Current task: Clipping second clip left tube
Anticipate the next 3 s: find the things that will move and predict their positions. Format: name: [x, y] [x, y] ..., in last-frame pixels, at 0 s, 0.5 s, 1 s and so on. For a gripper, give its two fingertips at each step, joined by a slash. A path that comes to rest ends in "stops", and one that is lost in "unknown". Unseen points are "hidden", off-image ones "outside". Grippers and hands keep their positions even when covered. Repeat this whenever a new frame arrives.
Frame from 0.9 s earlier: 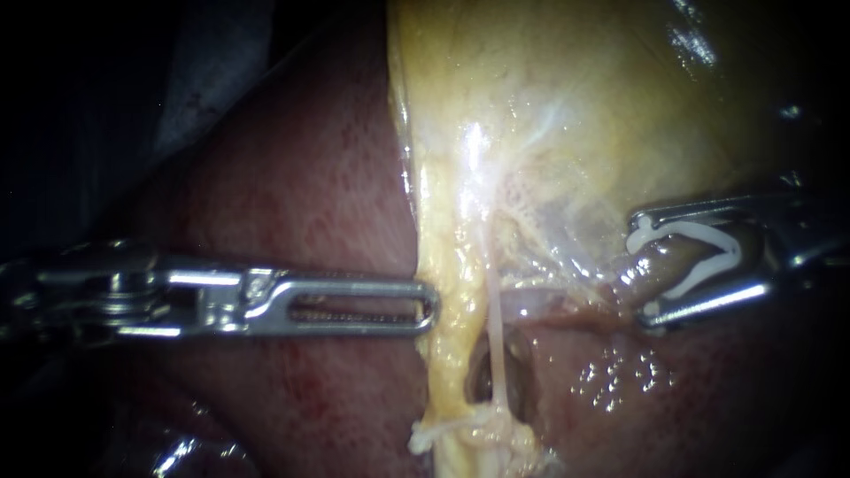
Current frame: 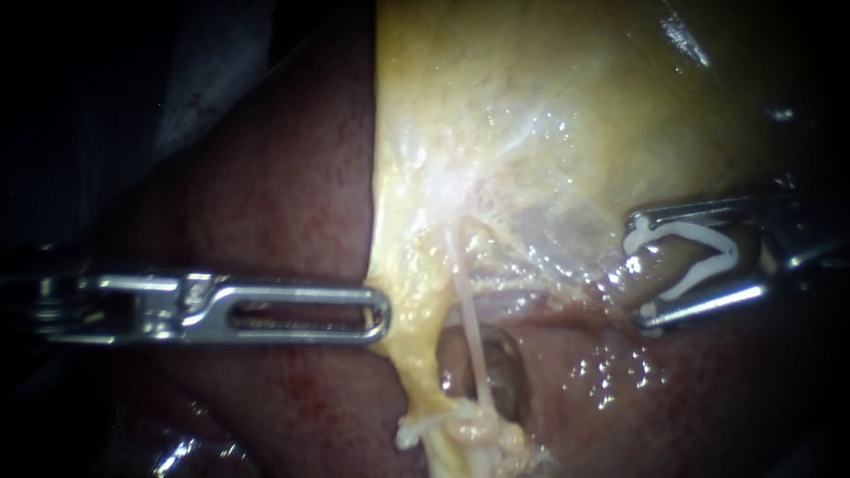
white surgical clip: [685, 267] [623, 302] [546, 349] [480, 386] [455, 389] [428, 404] [412, 416]
right gripper: [630, 222]/[635, 323] [569, 255]/[572, 360] [497, 305]/[497, 408] [439, 348]/[434, 444] [420, 353]/[409, 443] [392, 371]/[387, 452] [375, 394]/[372, 444]

